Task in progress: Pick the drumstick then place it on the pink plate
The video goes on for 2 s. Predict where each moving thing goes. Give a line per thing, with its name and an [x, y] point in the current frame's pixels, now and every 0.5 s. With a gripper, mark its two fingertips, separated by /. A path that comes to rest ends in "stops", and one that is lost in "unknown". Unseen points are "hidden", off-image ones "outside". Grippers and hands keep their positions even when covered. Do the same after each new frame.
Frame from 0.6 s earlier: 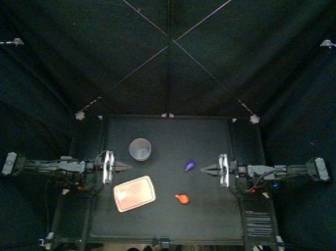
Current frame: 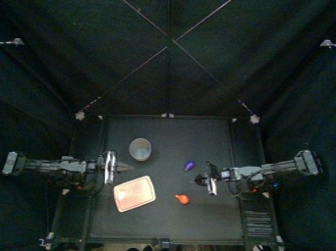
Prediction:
right gripper: [191, 182]/[191, 182] [193, 188]/[193, 187] [186, 193]/[187, 187] [183, 198]/[188, 187] [182, 201]/[188, 189]

